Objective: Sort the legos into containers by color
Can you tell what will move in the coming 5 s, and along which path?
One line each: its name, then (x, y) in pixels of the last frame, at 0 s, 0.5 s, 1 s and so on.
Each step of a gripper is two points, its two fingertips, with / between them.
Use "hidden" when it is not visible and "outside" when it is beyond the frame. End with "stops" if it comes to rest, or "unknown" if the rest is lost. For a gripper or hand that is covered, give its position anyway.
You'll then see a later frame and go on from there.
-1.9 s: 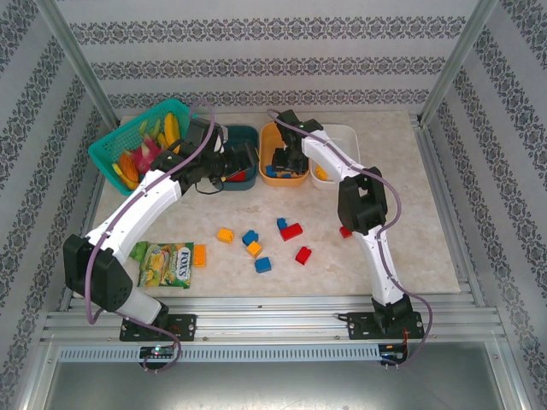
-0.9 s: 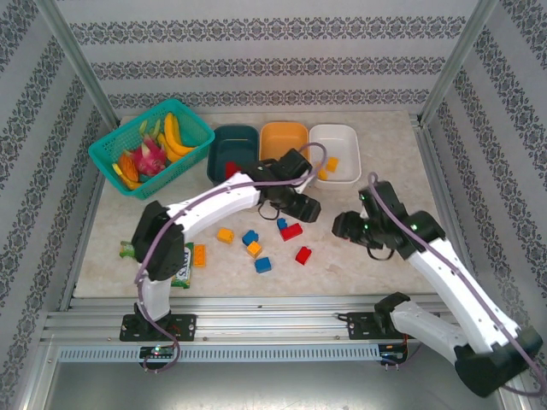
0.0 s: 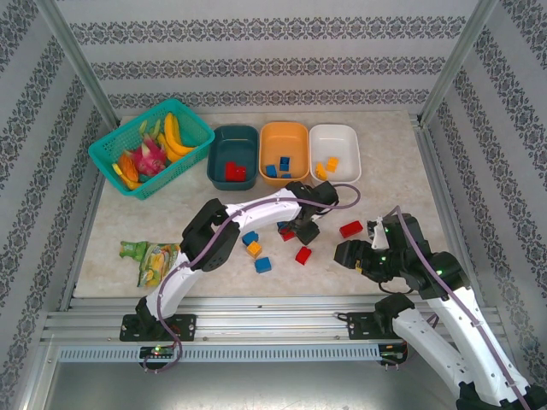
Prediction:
long red lego brick: (291, 232) (291, 234) (274, 184) (245, 149) (248, 157) stops
robot's left gripper: (292, 225)/(305, 238) (291, 227)/(298, 234) (274, 176)/(284, 180) (240, 144)/(250, 144) (240, 156)/(252, 153) (227, 139)/(246, 135) (167, 207)/(189, 197) (144, 262)/(165, 250) (146, 267)/(167, 256) (151, 270)/(171, 259) (166, 256)/(186, 245)
robot's right gripper: (335, 256)/(352, 265) (334, 254)/(351, 263) (318, 229)/(333, 238) (290, 173)/(304, 183) (288, 165)/(301, 176) (268, 192)/(285, 196) (209, 256)/(229, 252) (191, 260)/(211, 257) (196, 259)/(212, 257) (202, 257)/(214, 255) (212, 234)/(221, 232)

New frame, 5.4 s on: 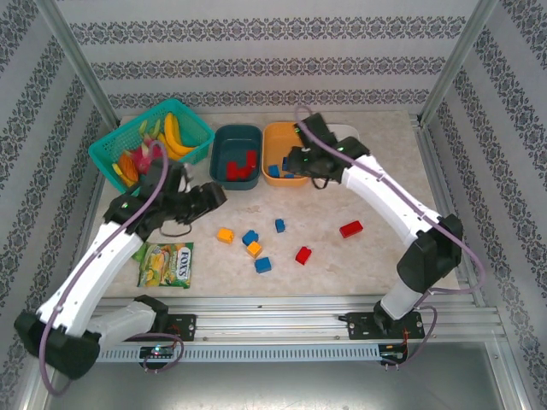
small red lego brick: (303, 255) (303, 255) (303, 255) (303, 255) (303, 255) (303, 255) (303, 255) (303, 254) (302, 254) (276, 213) (251, 173)
robot's left gripper: (206, 209)/(224, 198) (270, 187)/(290, 182) (292, 170)/(313, 166) (281, 173)/(302, 169) (261, 190)/(283, 189) (278, 230)/(300, 236) (293, 241)/(313, 249) (295, 249)/(310, 257) (298, 249)/(307, 253) (266, 177)/(276, 177) (234, 152)/(244, 150)
robot's right gripper: (292, 165)/(302, 167) (343, 169)/(351, 172) (341, 170)/(349, 173) (337, 159)/(351, 165) (339, 154)/(355, 161) (339, 250)/(356, 260) (341, 275)/(358, 285) (343, 279)/(359, 288) (339, 272)/(354, 282) (313, 225)/(325, 234) (287, 180)/(299, 189)

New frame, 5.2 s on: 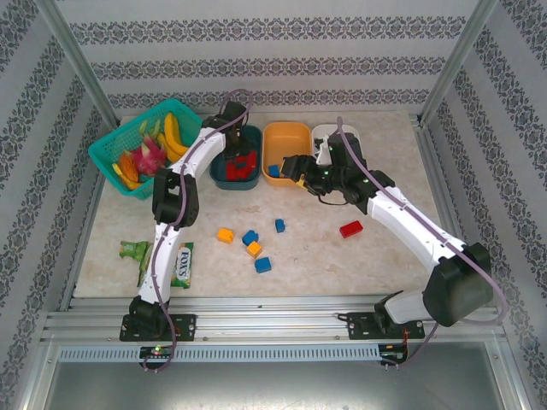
small blue lego brick: (279, 225) (279, 225) (279, 225) (279, 225) (279, 225) hidden (297, 169) (299, 171) (301, 173) hidden (301, 173)
robot's left gripper: (233, 155)/(243, 153) (231, 154)/(247, 150) (222, 150)/(244, 142) (213, 223)/(237, 215) (212, 223)/(236, 215) (232, 197)/(258, 190) (238, 190)/(263, 183) (234, 191)/(260, 185) (217, 206)/(243, 200) (206, 240)/(230, 233) (259, 230)/(282, 232)
robot's right gripper: (281, 170)/(293, 179) (282, 175)/(296, 183) (278, 215)/(295, 216) (274, 225)/(287, 223) (278, 225)/(284, 224) (296, 172)/(302, 172) (295, 169)/(301, 169) (291, 166)/(303, 167) (286, 160)/(301, 160) (308, 225)/(326, 224) (338, 231)/(354, 237)

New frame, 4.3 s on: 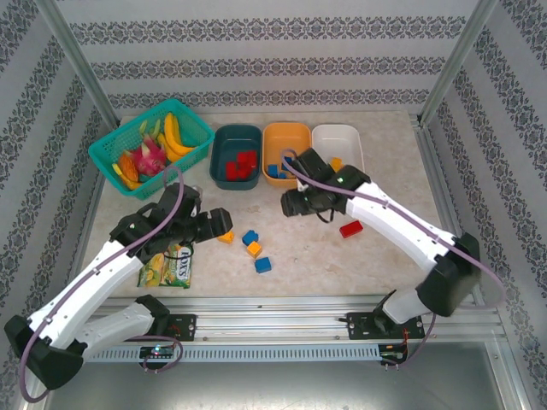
long red lego brick: (351, 229) hidden (351, 229) hidden hidden hidden (325, 161) hidden hidden (230, 154) (229, 154)
robot's left gripper: (203, 230)/(228, 222) (226, 241)/(249, 237) (298, 224)/(319, 232) (333, 221)/(351, 234) (341, 226)/(356, 240) (344, 228)/(350, 235) (299, 152)/(309, 154) (236, 136)/(245, 136) (225, 146)/(234, 145) (222, 153)/(233, 152) (219, 142)/(237, 140)
robot's right gripper: (289, 206)/(306, 203) (322, 231)/(340, 234) (350, 242)/(366, 251) (357, 256)/(373, 266) (359, 259)/(373, 270) (356, 252)/(369, 262) (315, 199)/(328, 206) (275, 164)/(289, 171) (278, 157)/(292, 166) (279, 156)/(292, 165) (281, 166)/(295, 173)

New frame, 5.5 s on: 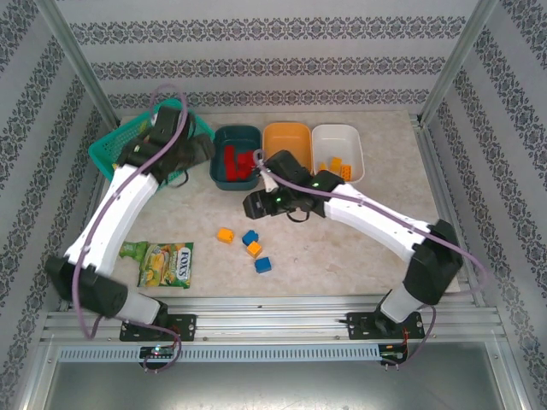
small orange lego brick: (225, 235) (225, 235) hidden hidden hidden (331, 148) (331, 152) stops
robot's left gripper: (182, 157)/(206, 148) (154, 243)/(180, 226) (152, 260)/(177, 241) (160, 257)/(184, 239) (207, 200)/(229, 184) (256, 169)/(279, 157) (269, 160)/(294, 150) (250, 162)/(277, 152) (204, 201)/(232, 189) (180, 257)/(203, 241) (180, 268)/(201, 251)
robot's right gripper: (249, 209)/(266, 204) (221, 237)/(238, 223) (223, 241)/(236, 228) (225, 234)/(231, 228) (296, 155)/(305, 155) (325, 148)/(333, 150) (327, 154)/(338, 156) (325, 128)/(340, 132) (291, 156)/(308, 156) (251, 231)/(271, 221) (243, 243)/(260, 231)

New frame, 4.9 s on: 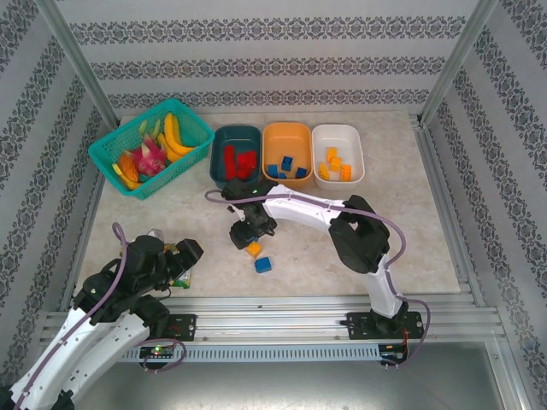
blue lego brick: (250, 237) hidden hidden hidden (282, 154) (278, 156) (275, 158) hidden hidden hidden (275, 158)
robot's left gripper: (180, 268)/(201, 251) (180, 268)/(201, 251) (195, 243)/(218, 228) (232, 195)/(255, 180) (244, 176)/(266, 162) (244, 176)/(266, 162) (217, 188)/(241, 174) (187, 242)/(210, 228) (182, 265)/(202, 248) (185, 268)/(205, 251) (199, 253)/(218, 235)
robot's right gripper: (243, 243)/(262, 232) (246, 242)/(258, 234) (254, 207)/(265, 202) (276, 144)/(287, 145) (279, 153)/(289, 155) (273, 156)/(287, 159) (265, 140)/(282, 140) (251, 237)/(269, 226) (249, 261)/(266, 248) (249, 252)/(257, 245) (258, 221)/(266, 216)

